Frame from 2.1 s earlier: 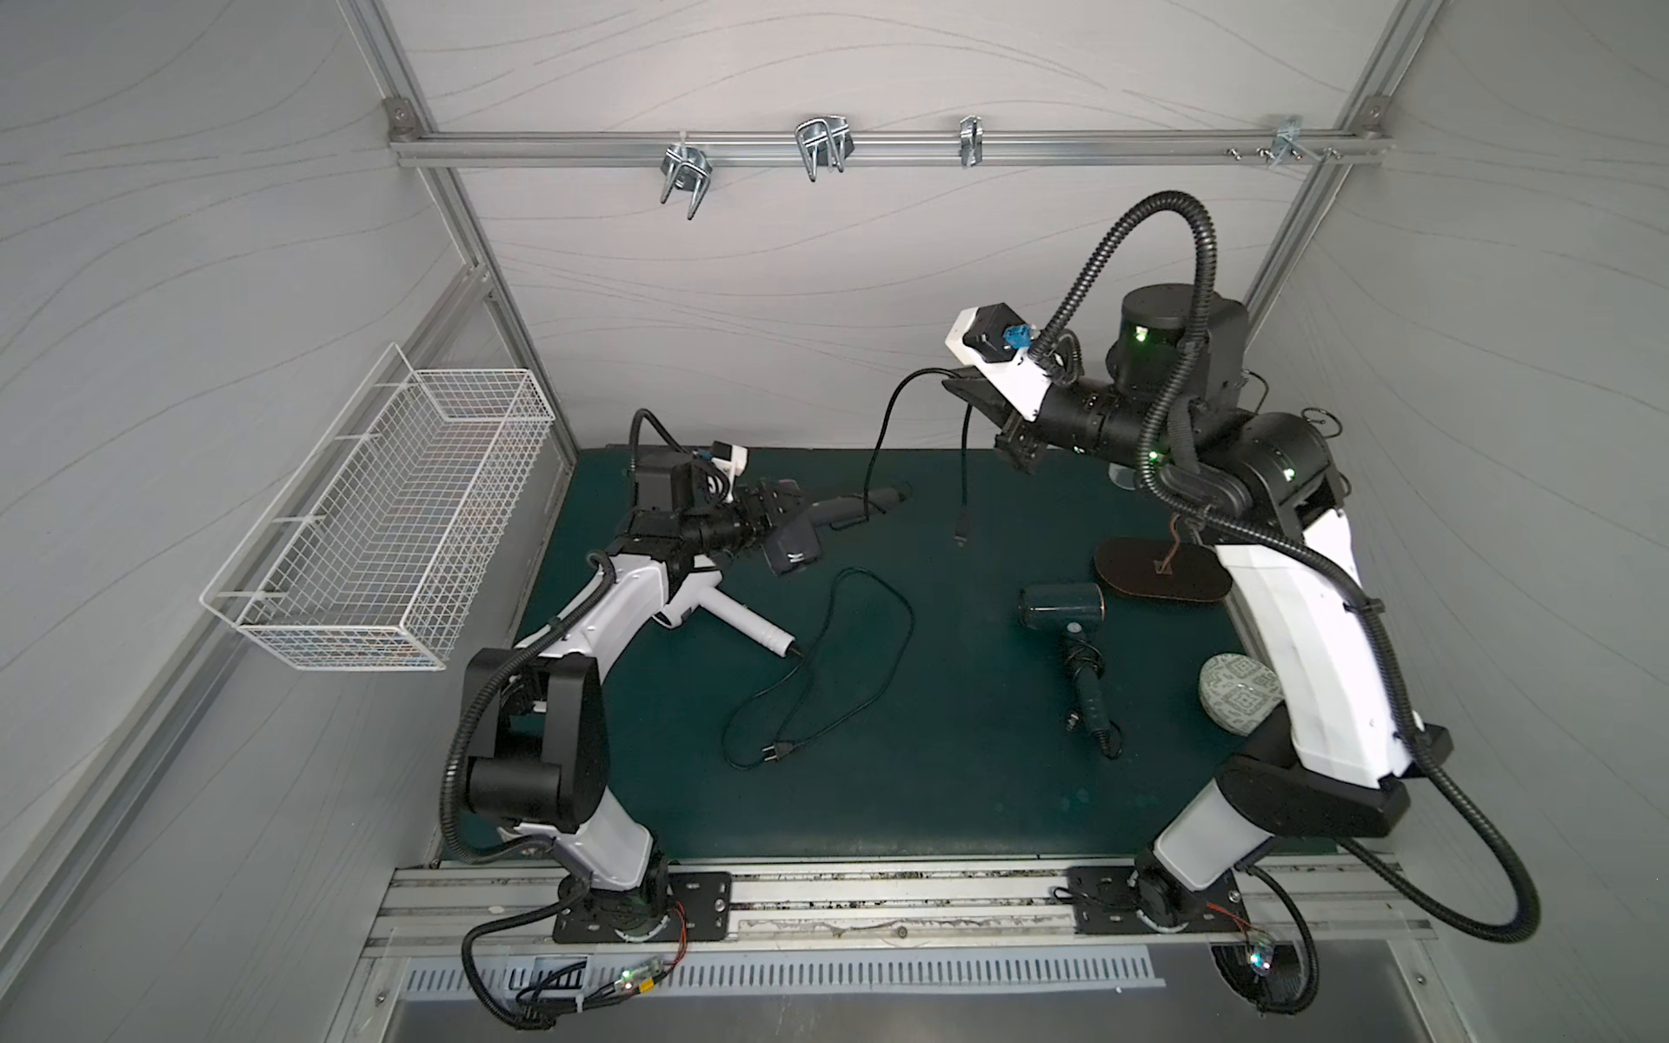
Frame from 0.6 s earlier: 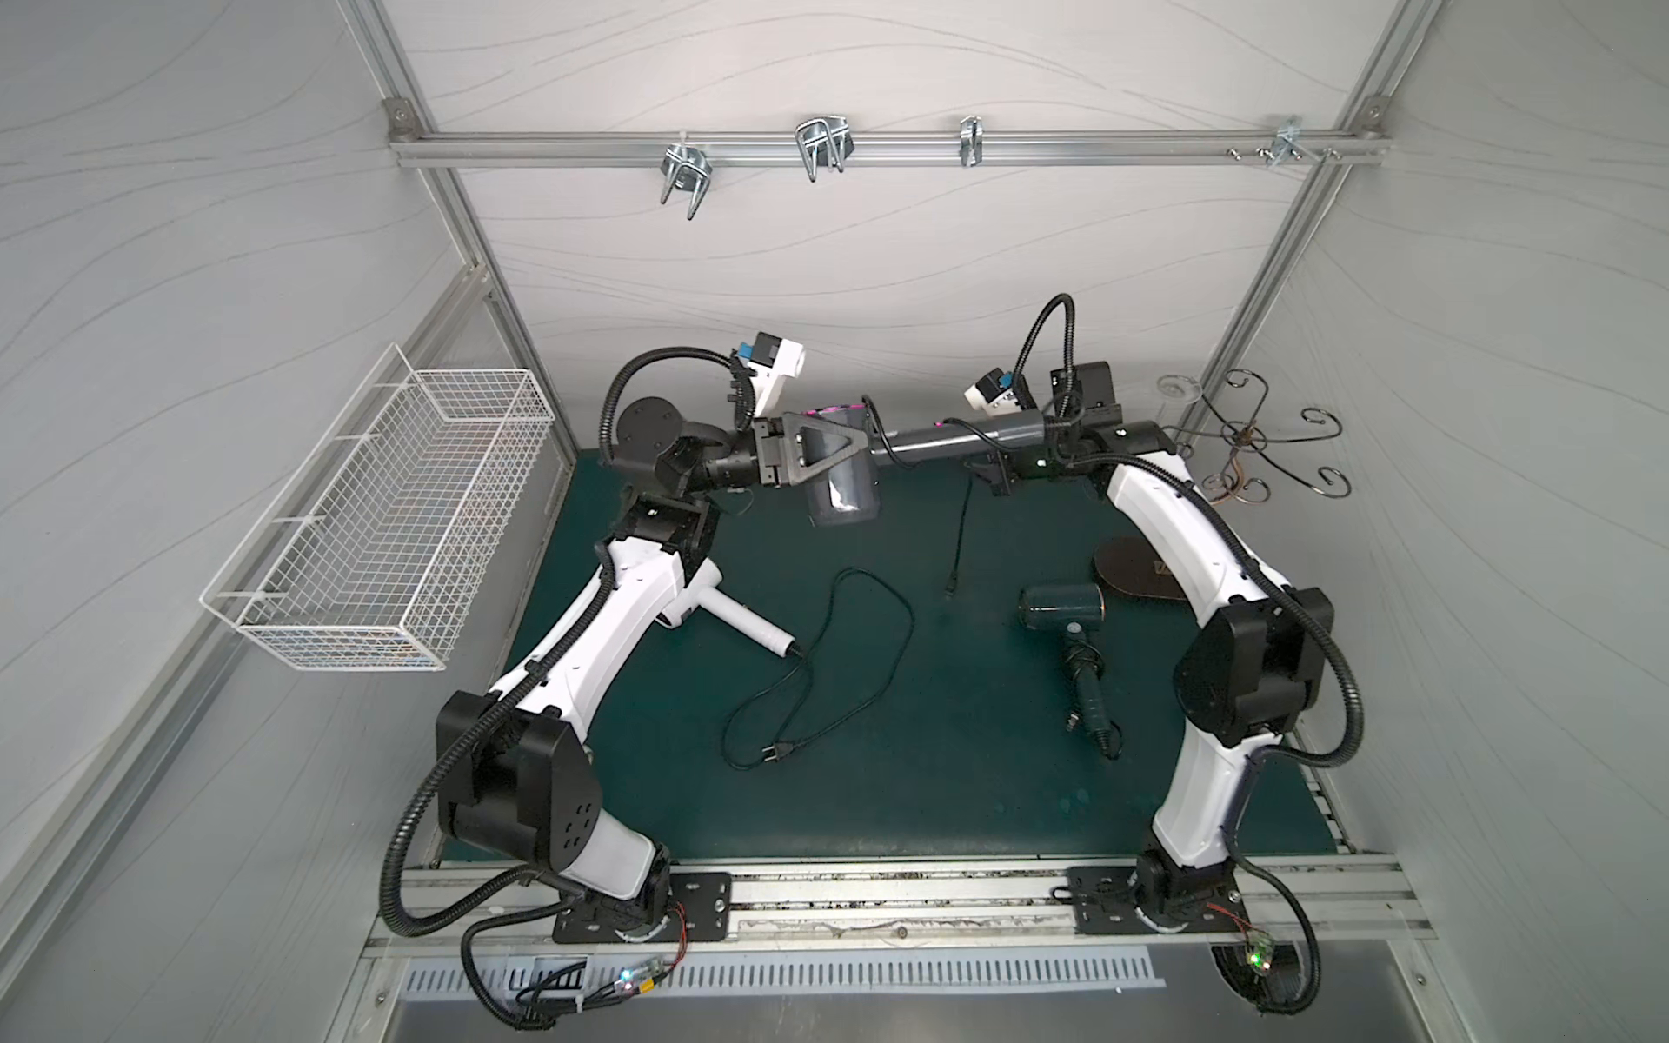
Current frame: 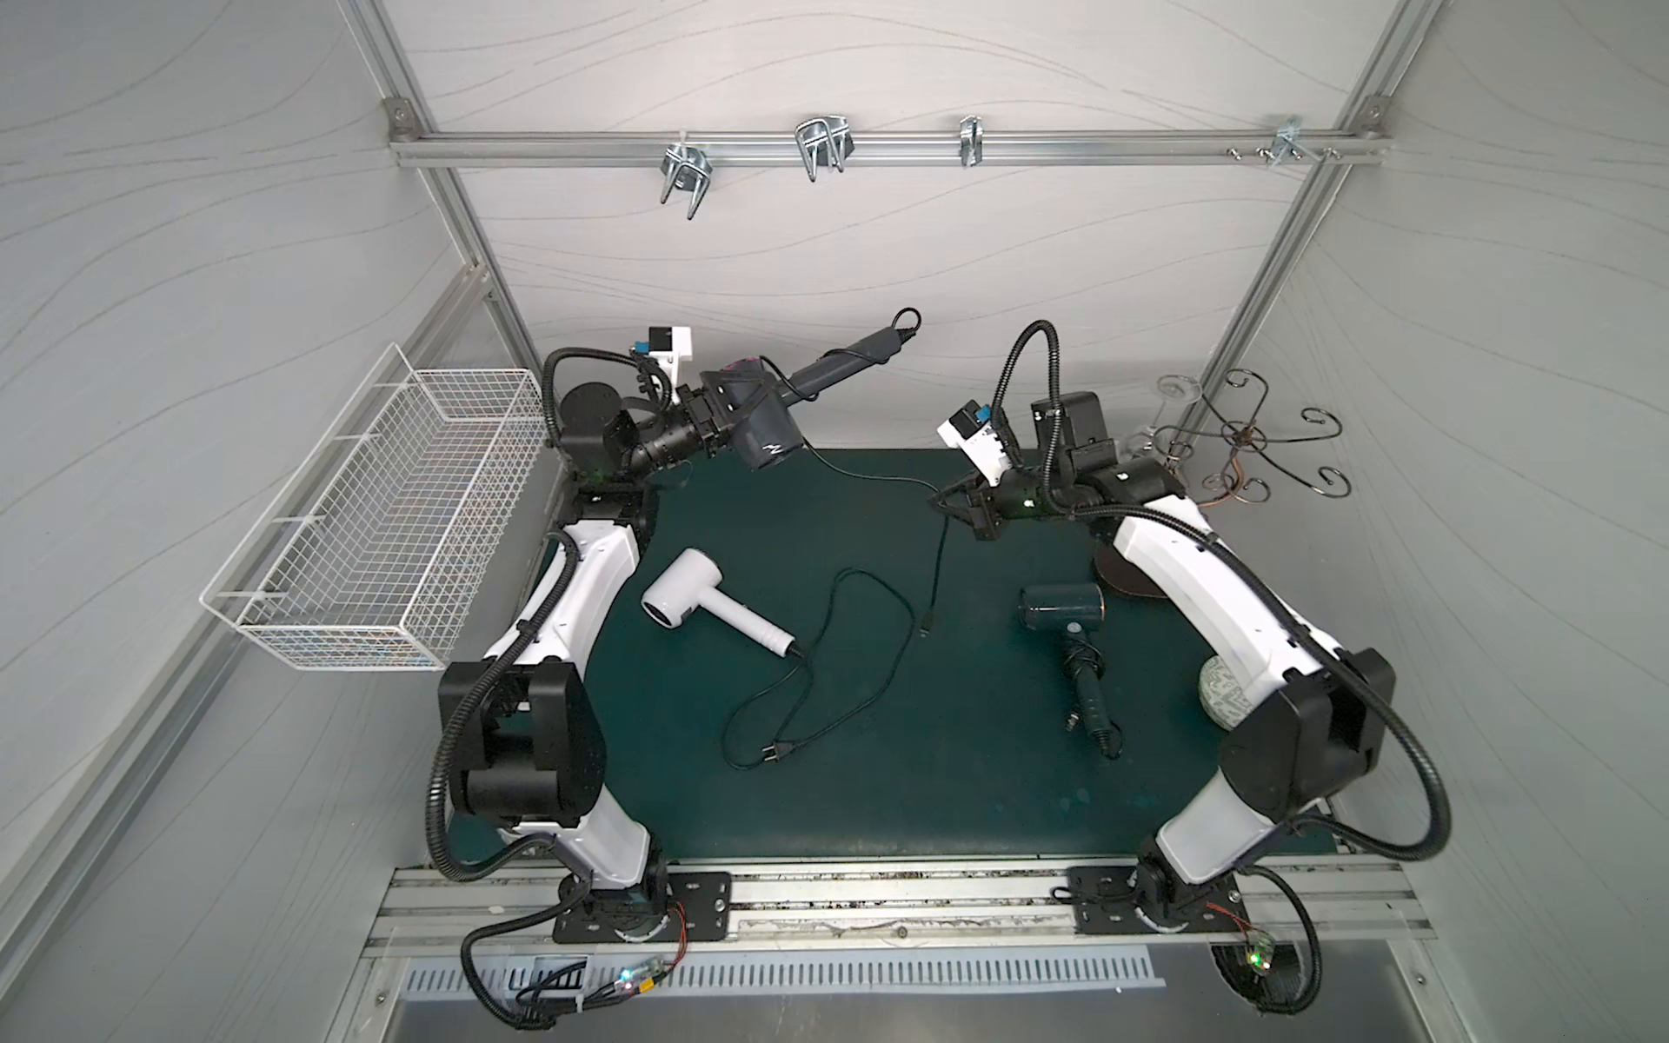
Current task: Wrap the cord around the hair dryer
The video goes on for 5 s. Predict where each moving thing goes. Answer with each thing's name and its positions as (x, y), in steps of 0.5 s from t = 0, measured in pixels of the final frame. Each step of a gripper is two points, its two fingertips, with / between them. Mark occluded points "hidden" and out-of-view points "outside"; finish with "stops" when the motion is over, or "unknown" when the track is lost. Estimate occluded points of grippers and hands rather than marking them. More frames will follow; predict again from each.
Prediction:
grey hair dryer with black cord: (798, 391) (795, 443) (801, 490) (837, 537) (897, 587) (918, 493) (892, 438) (880, 419) (877, 413) stops
left gripper: (780, 389)/(782, 409) (780, 436)/(781, 457) (788, 480)/(788, 498) (819, 524)/(816, 542) (884, 566)/(876, 576) (889, 477)/(881, 490) (859, 425)/(853, 442) (846, 402)/(841, 420) (843, 397)/(838, 415) stops
right gripper: (934, 498)/(934, 506) (942, 457)/(942, 467) (947, 428)/(947, 438) (965, 391)/(965, 399) (955, 383)/(955, 391) (965, 433)/(965, 441) (956, 465)/(956, 473) (927, 495)/(927, 503) (900, 507)/(900, 515) (882, 533)/(882, 541) (873, 556)/(873, 564)

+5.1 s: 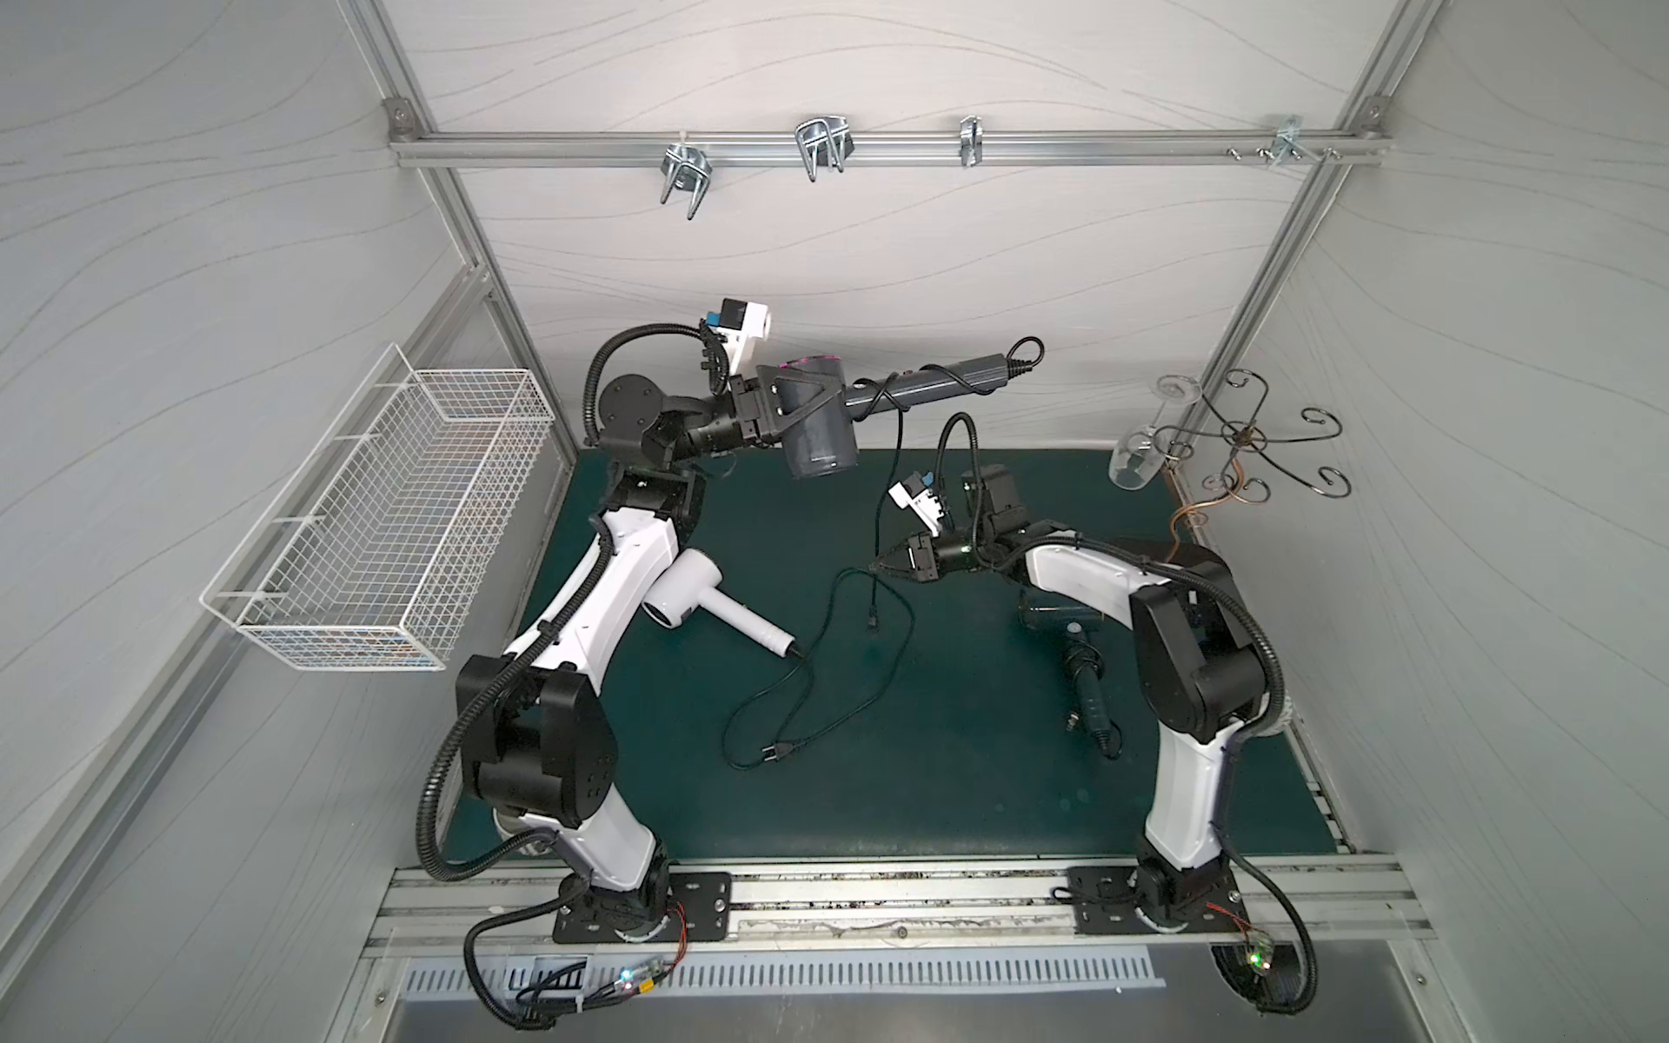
grey hair dryer with black cord: (876, 402) (874, 397) (874, 394) (869, 391) (868, 391) (868, 391) (868, 391) (829, 380) (800, 396) (832, 470) (870, 547)
left gripper: (840, 389)/(834, 407) (837, 386)/(832, 404) (835, 386)/(832, 404) (830, 381)/(827, 399) (829, 381)/(827, 399) (829, 381)/(827, 399) (829, 381)/(827, 399) (792, 373)/(792, 393) (768, 388)/(771, 409) (810, 453)/(808, 471) (851, 525)/(847, 539)
right gripper: (871, 561)/(871, 568) (869, 573)/(869, 581) (878, 583)/(878, 591) (891, 582)/(891, 589) (892, 545)/(892, 553) (885, 548)/(885, 556) (881, 555)/(881, 563) (889, 583)/(889, 591) (902, 601)/(904, 609) (920, 562)/(923, 572) (937, 476)/(938, 485)

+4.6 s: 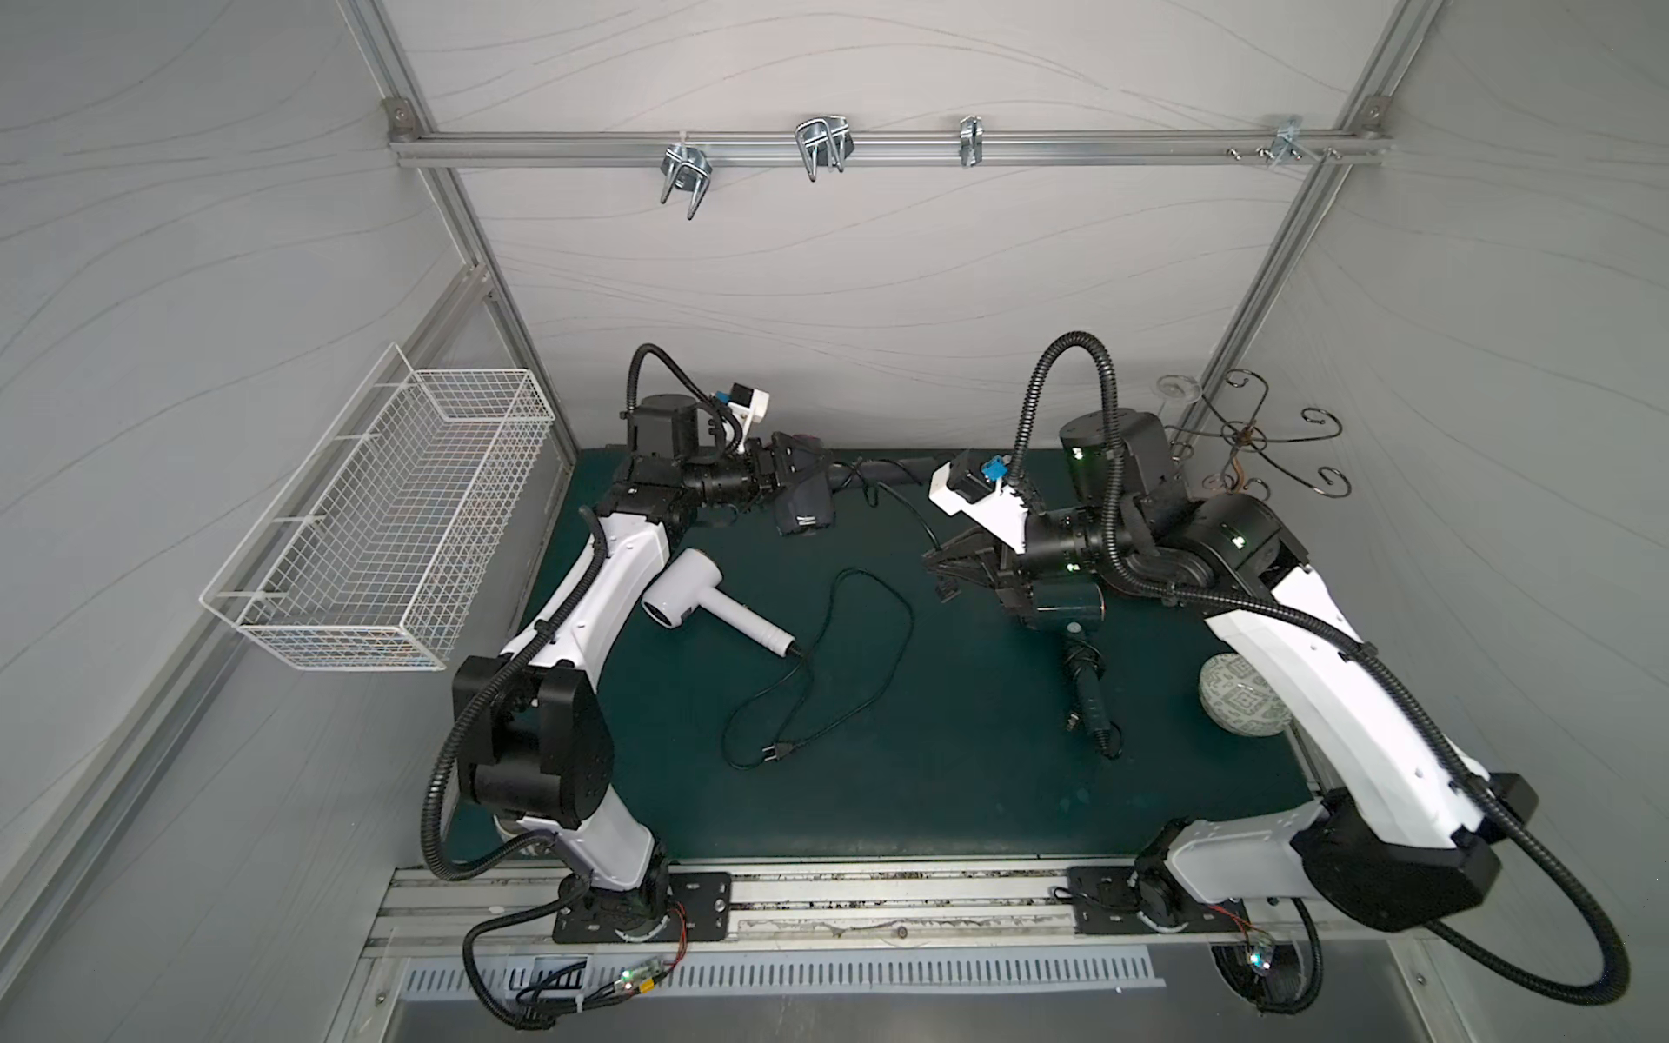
grey hair dryer with black cord: (840, 482) (875, 557) (905, 567) (921, 537) (909, 496) (884, 459) (863, 440) (854, 451) (853, 487) (861, 527) (873, 566)
left gripper: (819, 464)/(816, 482) (856, 534)/(851, 548) (886, 544)/(880, 558) (896, 516)/(888, 530) (881, 479)/(874, 495) (851, 447)/(847, 466) (828, 432)/(827, 452) (825, 439)/(823, 460) (832, 470)/(828, 489) (845, 508)/(840, 525) (859, 548)/(854, 561)
right gripper: (923, 553)/(926, 563) (940, 464)/(940, 473) (958, 449)/(958, 457) (974, 472)/(974, 480) (973, 497)/(973, 505) (941, 530)/(941, 538) (900, 579)/(900, 587) (897, 607)/(899, 615) (913, 605)/(916, 613) (926, 571)/(927, 579) (936, 528)/(936, 536)

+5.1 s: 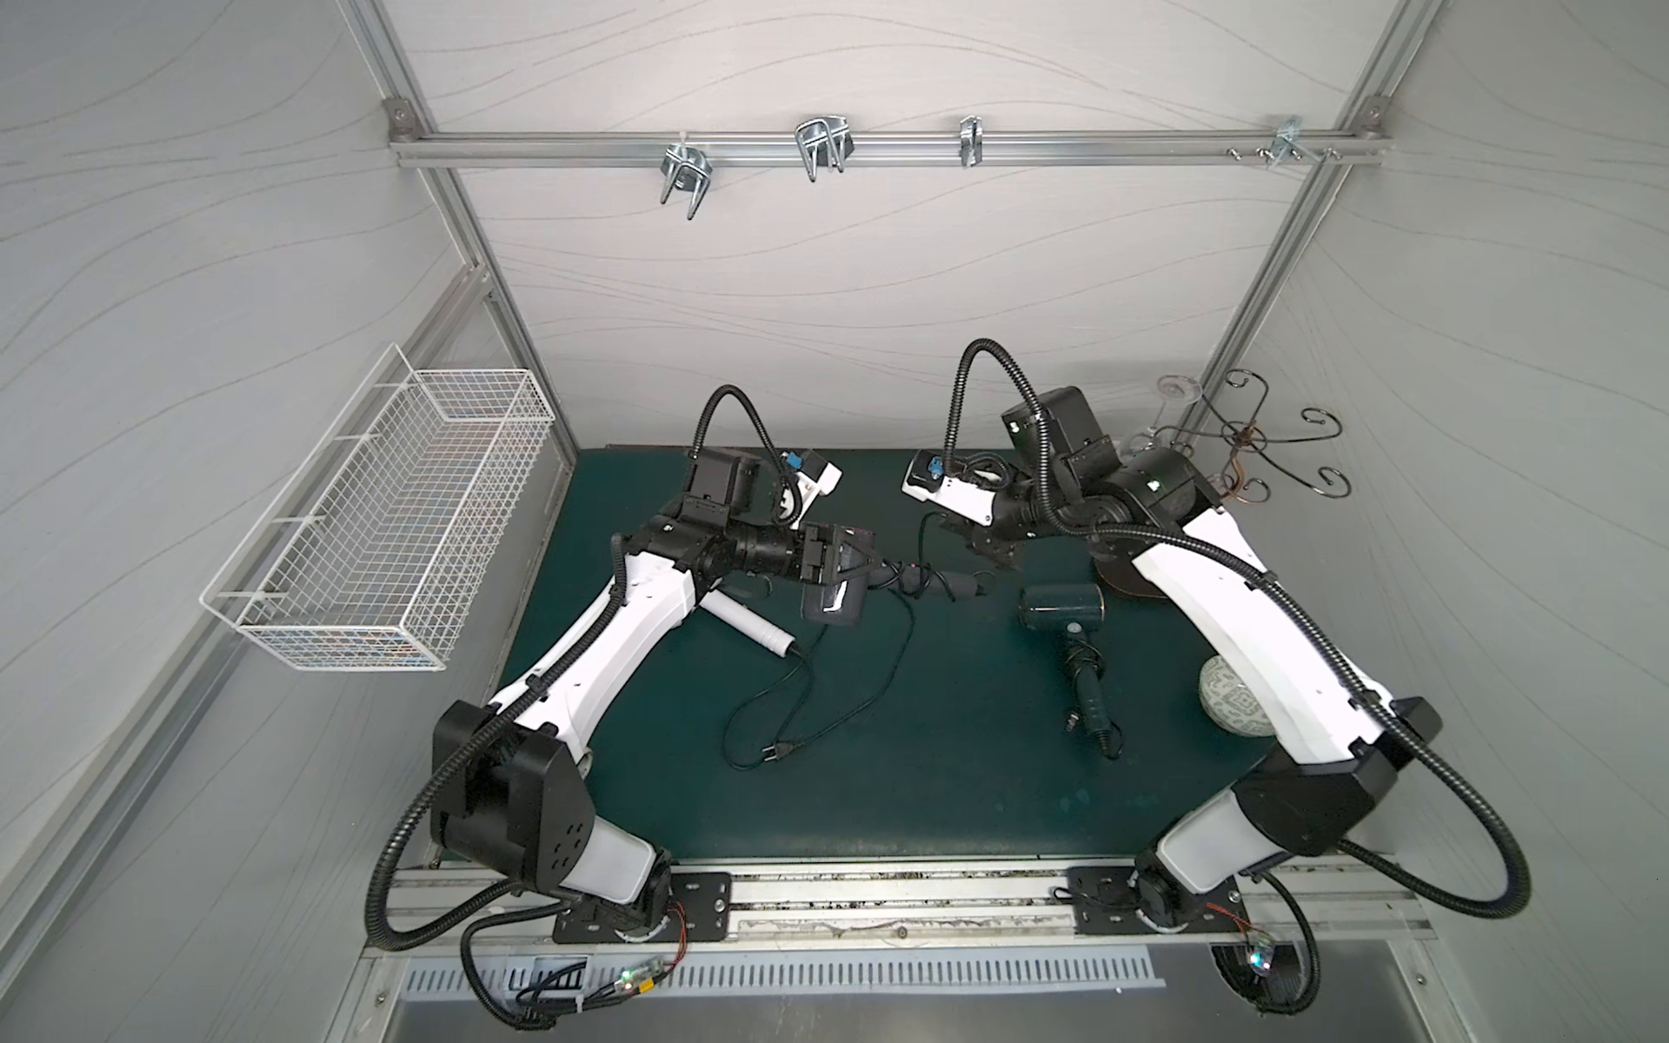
grey hair dryer with black cord: (876, 576) (909, 596) (920, 577) (926, 550) (923, 542) (913, 532) (902, 514) (887, 520) (871, 532) (857, 554) (855, 563)
left gripper: (863, 558)/(858, 571) (902, 573)/(893, 584) (908, 555)/(899, 566) (905, 529)/(897, 542) (902, 521)/(894, 535) (889, 511)/(881, 524) (879, 498)/(874, 514) (865, 509)/(862, 524) (849, 524)/(847, 541) (837, 544)/(835, 561) (842, 548)/(837, 563)
right gripper: (939, 516)/(939, 524) (954, 521)/(954, 528) (967, 528)/(967, 535) (978, 535)/(978, 543) (973, 540)/(973, 548) (965, 555)/(965, 563) (957, 550)/(957, 558) (956, 561)/(956, 569) (952, 568)/(952, 576) (944, 572)/(944, 580) (936, 581)/(939, 589)

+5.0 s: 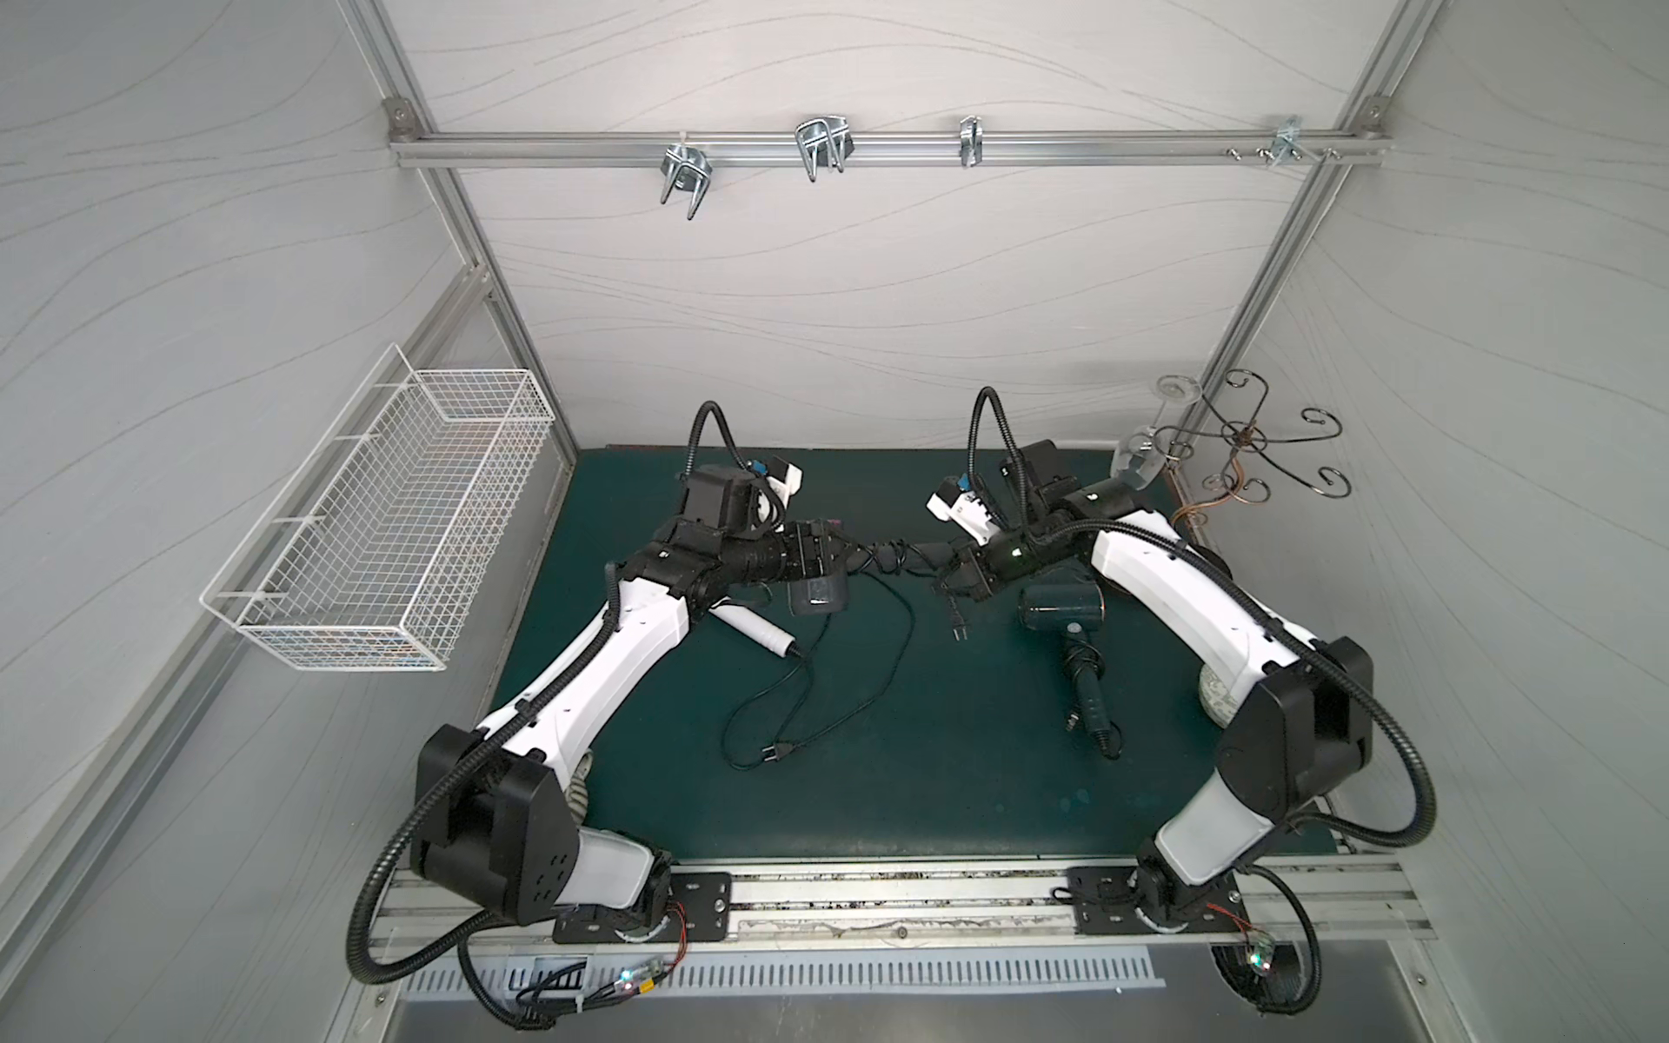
grey hair dryer with black cord: (855, 563) (865, 604) (864, 634) (866, 646) (870, 653) (873, 659) (876, 662) (879, 665) (884, 668) (897, 675) (908, 684)
left gripper: (842, 548)/(837, 563) (855, 578)/(847, 596) (848, 608)/(837, 626) (851, 622)/(838, 638) (854, 630)/(840, 645) (857, 635)/(842, 651) (860, 639)/(845, 654) (863, 641)/(848, 657) (868, 644)/(850, 660) (879, 649)/(855, 668) (887, 649)/(857, 673)
right gripper: (936, 581)/(939, 589) (947, 617)/(952, 622) (948, 638)/(953, 643) (951, 645)/(957, 650) (948, 651)/(953, 656) (945, 654)/(950, 659) (944, 657)/(950, 661) (944, 660)/(952, 662) (944, 657)/(957, 662) (939, 665)/(960, 670) (945, 673)/(968, 678)

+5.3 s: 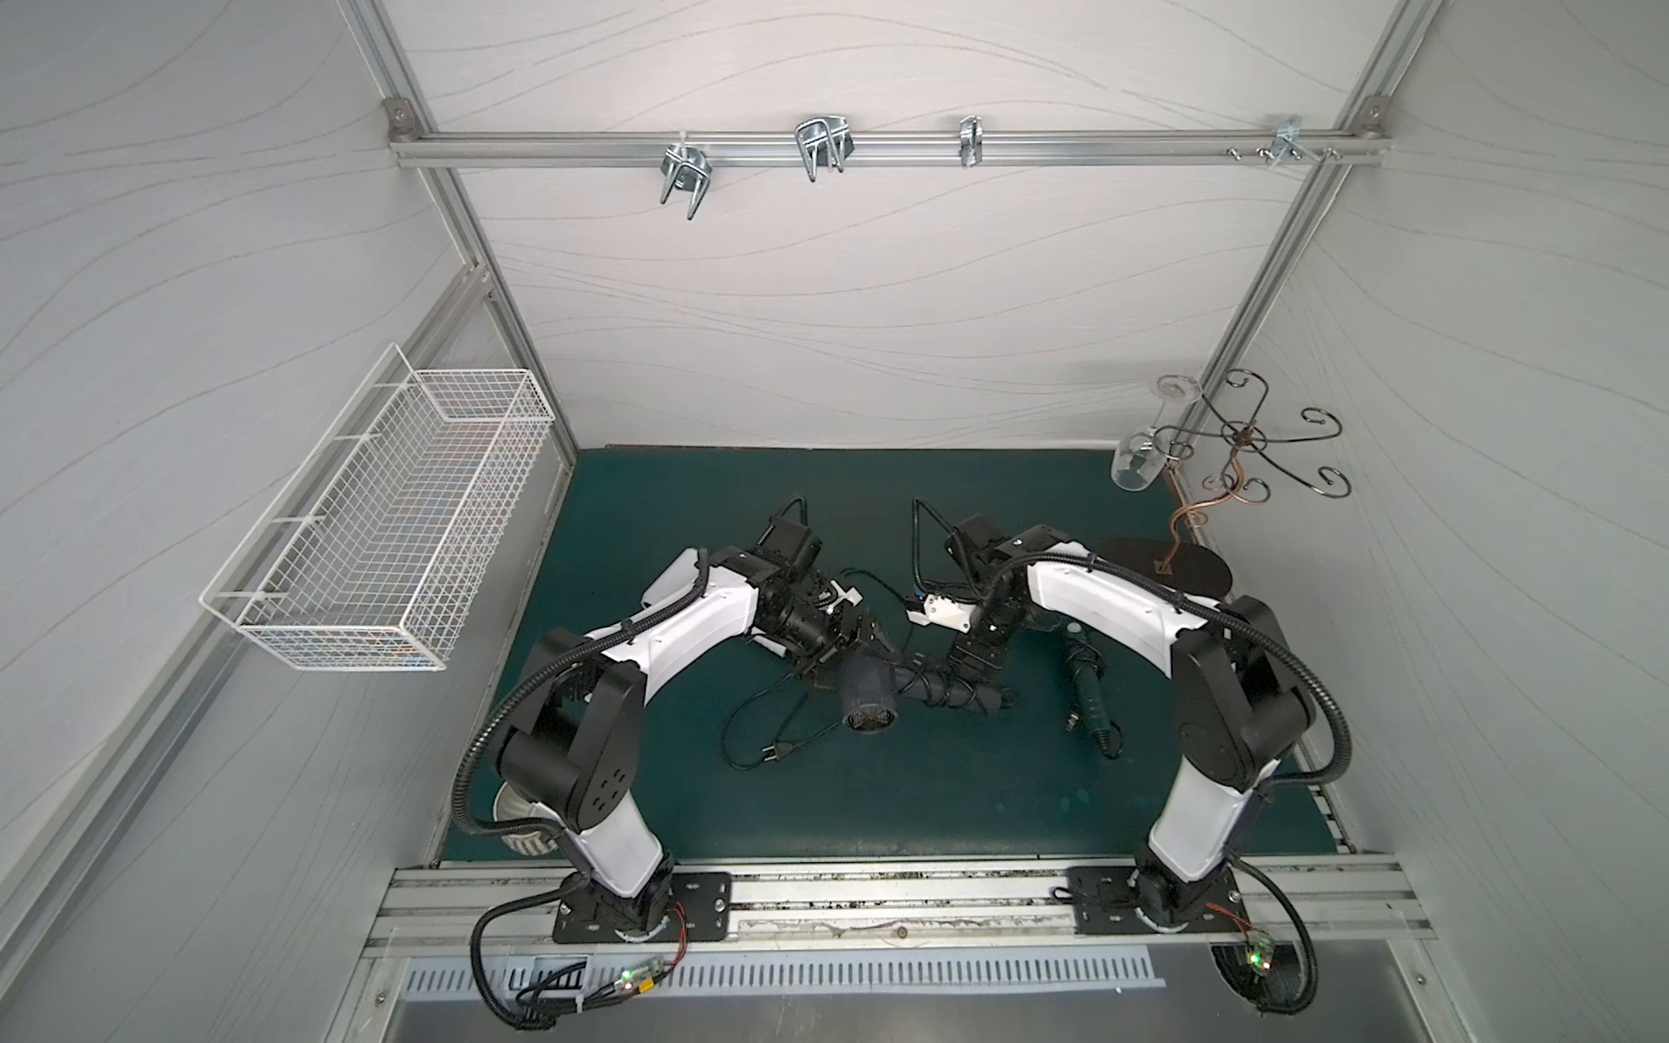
right gripper: (947, 673)/(970, 678) (951, 664)/(977, 671) (958, 658)/(984, 666) (965, 652)/(991, 662) (970, 644)/(996, 654) (975, 639)/(1001, 649) (981, 634)/(1007, 644) (989, 630)/(1014, 641) (996, 628)/(1020, 639) (999, 621)/(1022, 631) (1001, 610)/(1025, 621)

